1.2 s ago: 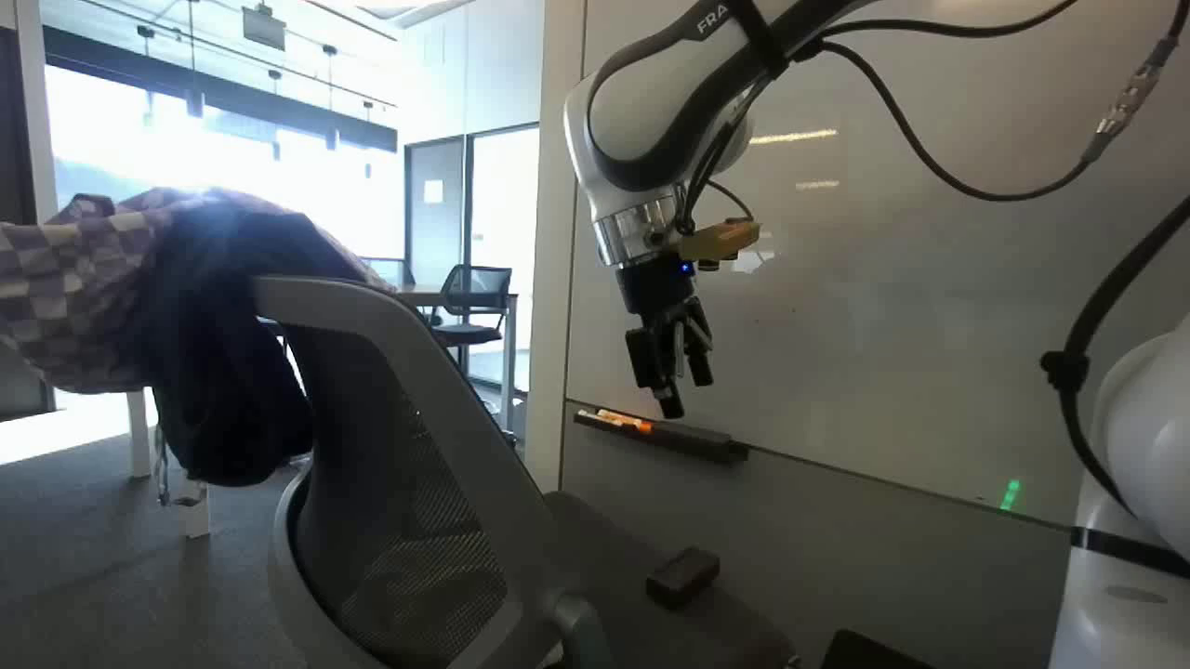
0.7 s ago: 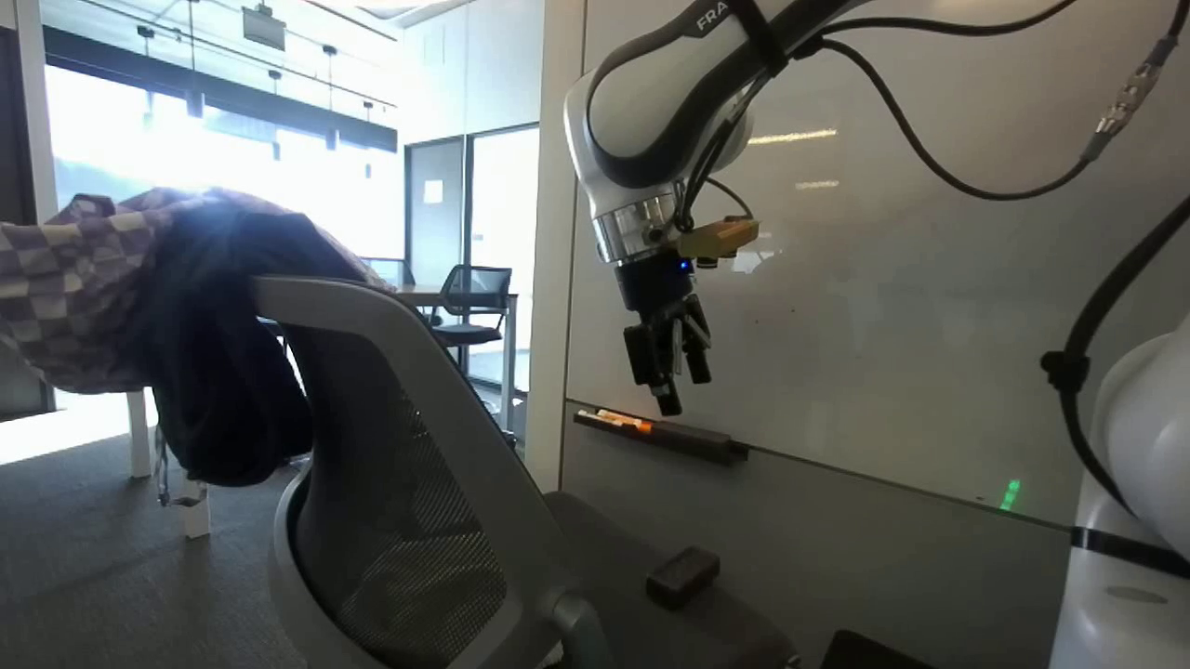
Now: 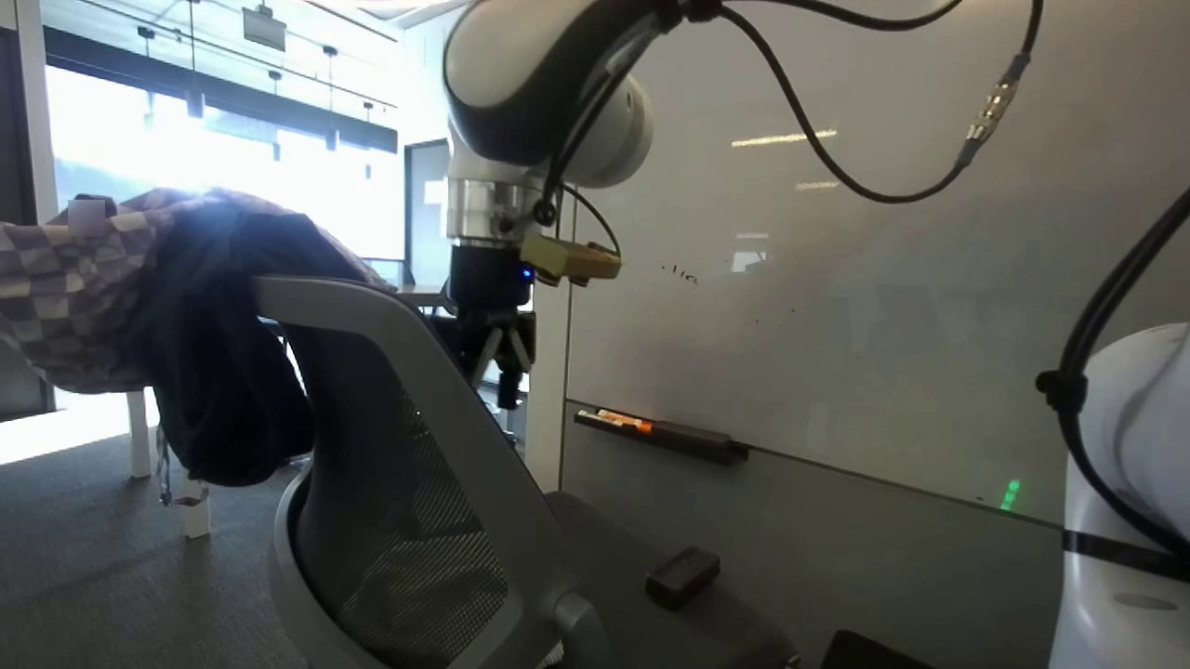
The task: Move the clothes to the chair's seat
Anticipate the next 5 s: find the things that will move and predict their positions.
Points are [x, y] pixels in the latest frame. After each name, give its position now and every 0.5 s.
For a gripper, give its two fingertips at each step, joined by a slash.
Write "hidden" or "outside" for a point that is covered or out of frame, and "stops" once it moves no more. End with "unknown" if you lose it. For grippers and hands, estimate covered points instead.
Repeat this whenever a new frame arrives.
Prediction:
dark navy garment: [242, 338] [242, 338] [242, 338] [242, 338] [242, 338] [234, 340] [226, 341] [219, 341] [229, 337] [249, 317] [280, 256]
purple checkered garment: [134, 286] [134, 286] [130, 290] [130, 292] [130, 292] [132, 284] [134, 277] [136, 271] [145, 280] [201, 277] [350, 257]
gripper: [507, 407]/[458, 430] [379, 267]/[325, 272] [292, 217]/[247, 193] [256, 225]/[240, 191] [243, 196]/[246, 185] [278, 203]/[288, 211] [315, 373]/[328, 402] [320, 412]/[323, 429] [334, 385]/[333, 388] [391, 267]/[389, 269] [475, 160]/[472, 162]

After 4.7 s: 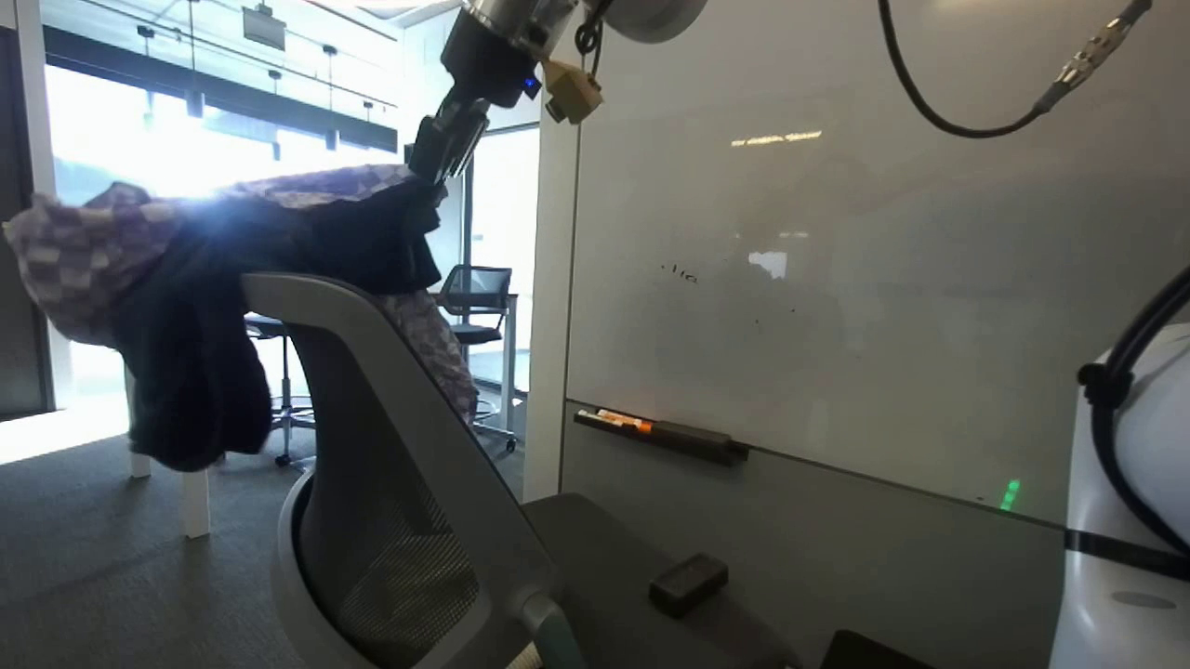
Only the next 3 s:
dark navy garment: [258, 303] [324, 252] [493, 349] [583, 473] [573, 550] [575, 561] [576, 572]
purple checkered garment: [238, 269] [432, 281] [565, 431] [614, 515] [628, 572] stops
gripper: [426, 199]/[423, 200] [523, 146]/[520, 148] [584, 138]/[581, 141] [576, 281]/[574, 284] [601, 449]/[599, 452] [576, 527]/[571, 532] [563, 463]/[540, 483]

